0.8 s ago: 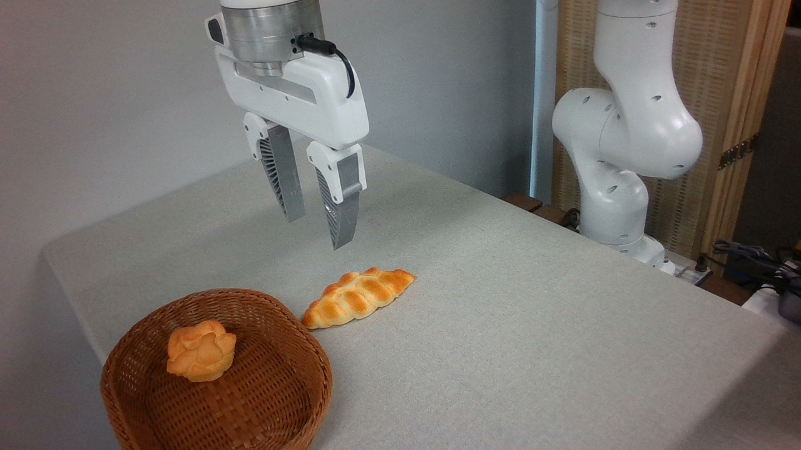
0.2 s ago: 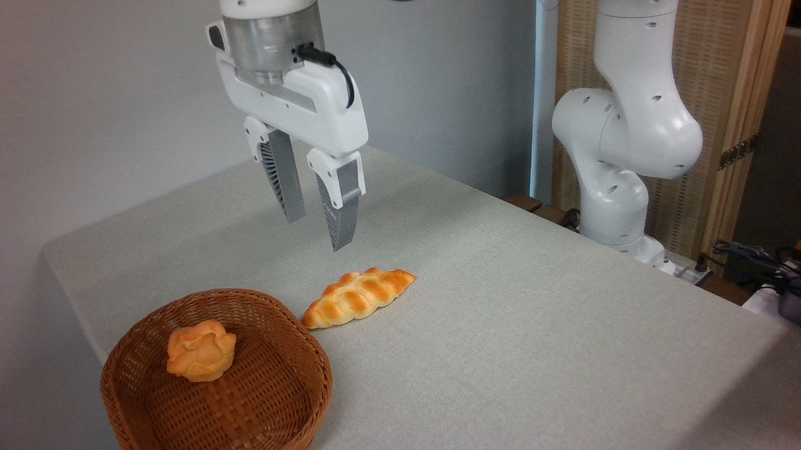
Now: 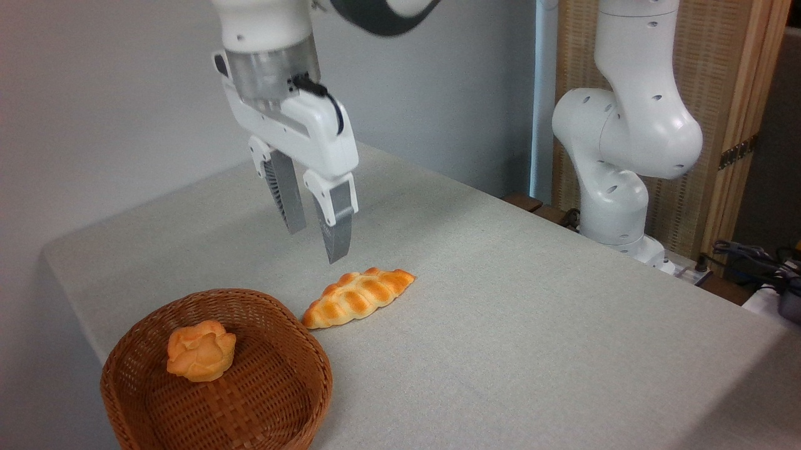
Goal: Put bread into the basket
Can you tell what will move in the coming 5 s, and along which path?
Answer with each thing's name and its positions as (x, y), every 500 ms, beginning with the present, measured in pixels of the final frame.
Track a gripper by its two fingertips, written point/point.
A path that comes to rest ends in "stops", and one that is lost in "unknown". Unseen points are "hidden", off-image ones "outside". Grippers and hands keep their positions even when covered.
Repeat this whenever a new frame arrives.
long golden croissant bread: (358, 296) (358, 296) (358, 296) (357, 293) (345, 285) (276, 288) (209, 355) (215, 383) (224, 408) stops
white robot gripper with gray fingers: (297, 230)/(338, 260) (333, 262)/(365, 290) (339, 285)/(368, 312) (342, 284)/(365, 306) (332, 276)/(351, 296) (262, 272)/(289, 299) (196, 331)/(225, 370) (191, 331)/(223, 376) (246, 262)/(286, 298) (286, 219)/(331, 249) (291, 222)/(335, 251)

